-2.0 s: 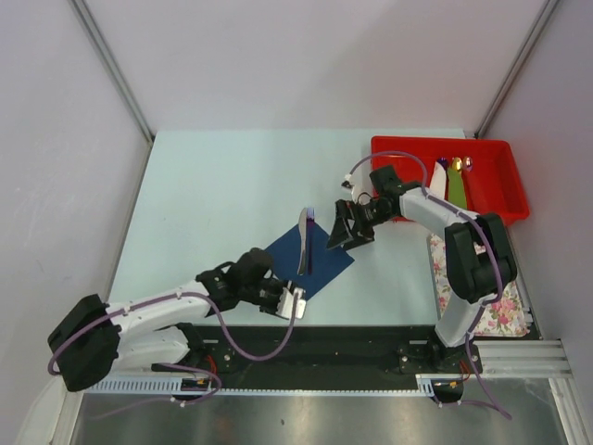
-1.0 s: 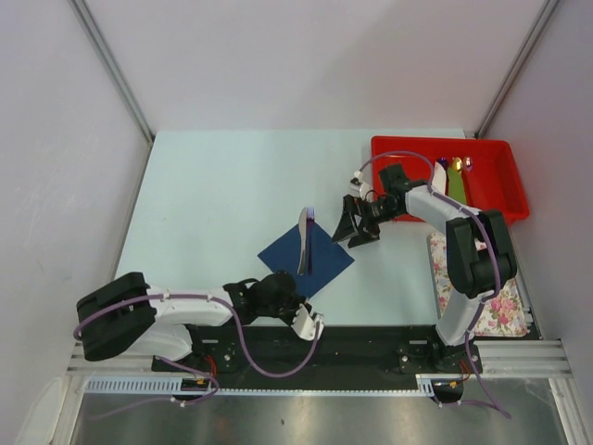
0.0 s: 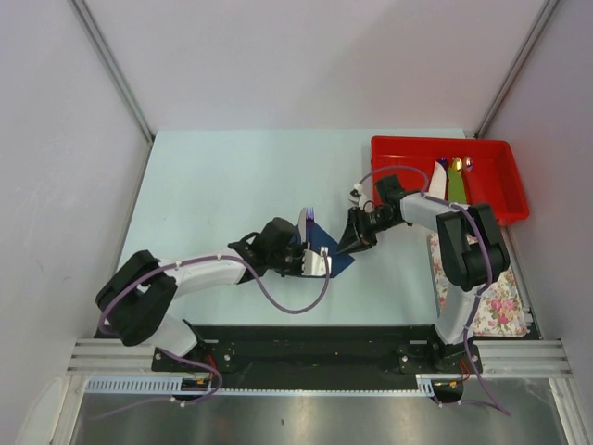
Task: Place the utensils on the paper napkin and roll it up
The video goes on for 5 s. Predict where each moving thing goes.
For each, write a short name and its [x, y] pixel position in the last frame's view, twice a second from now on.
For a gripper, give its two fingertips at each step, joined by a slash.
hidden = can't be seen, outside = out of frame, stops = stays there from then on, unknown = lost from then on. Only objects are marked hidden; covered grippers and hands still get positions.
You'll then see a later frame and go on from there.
robot's left gripper: [309, 263]/[309, 263] [310, 255]/[310, 255] [308, 255]/[308, 255] [291, 231]/[297, 249] [288, 257]/[297, 265] [289, 267]/[293, 269] [292, 269]/[292, 269] [291, 268]/[292, 268] [283, 258]/[290, 260] [293, 259]/[302, 261] [301, 258]/[303, 258]
robot's right gripper: [336, 251]/[340, 253] [325, 264]/[327, 265] [318, 267]/[320, 267] stops

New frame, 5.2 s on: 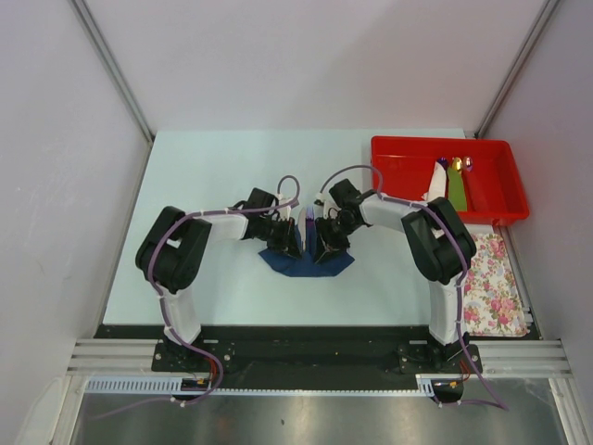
dark blue paper napkin: [306, 252] [306, 252] [305, 252] [303, 252] [300, 251] [295, 251] [293, 251] stops
robot's left gripper: [301, 258]/[302, 258] [302, 258]/[302, 258] [302, 258]/[302, 258] [302, 258]/[302, 258] [302, 258]/[302, 258] [303, 258]/[303, 258] [303, 258]/[303, 258] [298, 256]/[300, 256] [283, 258]/[291, 259] stops
robot's right gripper: [316, 261]/[321, 261] [331, 248]/[352, 248] [338, 258]/[358, 258] [322, 254]/[336, 259] [323, 253]/[326, 255] [313, 252]/[313, 252] [300, 253]/[301, 254] [300, 255]/[300, 255] [300, 256]/[300, 256] [297, 255]/[297, 255] [291, 253]/[297, 256]

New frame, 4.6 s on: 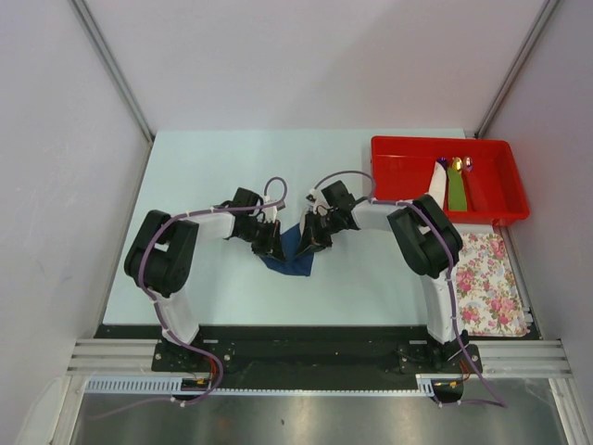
robot's left gripper: [286, 261]/[286, 261] [282, 260]/[287, 260] [274, 249]/[284, 247] [277, 246]/[286, 242] [280, 245]/[286, 242] [274, 235]/[279, 235] [293, 254]/[293, 257] [293, 258]/[293, 260] [290, 262]/[290, 262] [290, 262]/[290, 262] [283, 244]/[286, 254]
robot's right gripper: [296, 255]/[297, 255] [287, 251]/[297, 255] [285, 250]/[296, 254] [283, 248]/[296, 254] [284, 249]/[296, 254] [282, 248]/[296, 254] [283, 248]/[296, 254] [284, 248]/[295, 254] [288, 246]/[297, 251] [297, 241]/[300, 242] [298, 247]/[299, 248]

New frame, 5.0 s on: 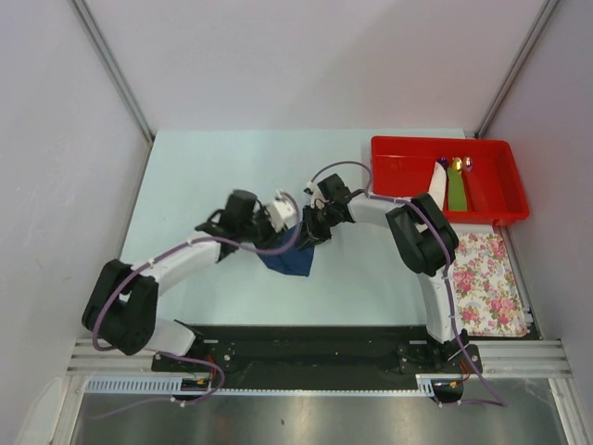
robot's left gripper: [278, 233]/[283, 242] [288, 244]/[293, 246] [296, 256]/[299, 256] [298, 261]/[298, 261] [301, 260]/[301, 260] [301, 260]/[301, 260] [272, 253]/[284, 245] [262, 257]/[274, 248] [280, 249]/[291, 243] [279, 248]/[287, 244] [277, 252]/[278, 251]
robot's right gripper: [298, 247]/[299, 248] [297, 248]/[298, 248] [297, 249]/[298, 249] [298, 234]/[303, 234] [296, 225]/[299, 225] [301, 243]/[302, 242] stops

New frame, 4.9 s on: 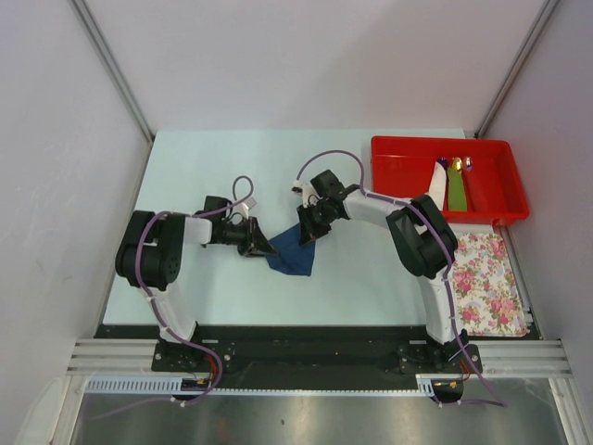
dark blue paper napkin: [291, 250] [301, 249] [301, 249] [302, 249] [302, 249] [306, 249] stops
robot's left gripper: [276, 254]/[277, 253] [298, 251]/[298, 251] [302, 261]/[302, 261] [302, 261]/[302, 261] [303, 260]/[303, 260] [318, 253]/[318, 253] [318, 260]/[318, 260] [318, 261]/[318, 261] [318, 262]/[318, 262] [311, 258]/[316, 256] [310, 267]/[312, 266]
robot's right gripper: [301, 246]/[301, 246] [301, 246]/[301, 245] [300, 245]/[301, 245] [306, 236]/[308, 236] [307, 244]/[308, 244] [307, 245]/[307, 245] [307, 244]/[309, 244] [317, 230]/[326, 232] [312, 235]/[319, 236] [318, 244]/[318, 244] [317, 244]/[317, 244]

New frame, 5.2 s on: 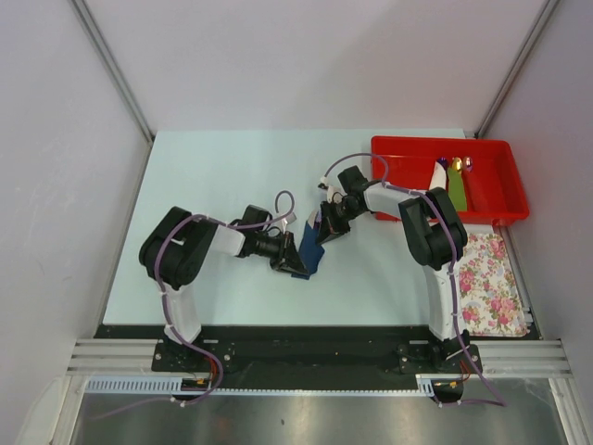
silver knife: [306, 244] [306, 244] [306, 244] [306, 244] [306, 244] [306, 244] [306, 244] [306, 244] [306, 242] [305, 236] [305, 231]
purple fork: [311, 243] [311, 243] hidden hidden hidden [312, 243] [312, 243] hidden [311, 242] [309, 236] [309, 231]
robot's left gripper: [307, 273]/[308, 273] [306, 274]/[307, 274] [306, 274]/[307, 273] [306, 273]/[309, 271] [313, 271]/[314, 270] [310, 279]/[310, 278] [310, 278]/[310, 278] [310, 278]/[310, 278] [309, 273]/[312, 270] [261, 190]/[279, 192] [241, 187]/[263, 192]
robot's right gripper: [317, 244]/[317, 244] [315, 232]/[319, 233] [313, 258]/[316, 258] [315, 264]/[319, 264] [315, 264]/[319, 264] [323, 247]/[329, 248] [319, 237]/[328, 239] [313, 238]/[318, 238] [315, 236]/[315, 236] [313, 225]/[313, 225] [309, 218]/[309, 218]

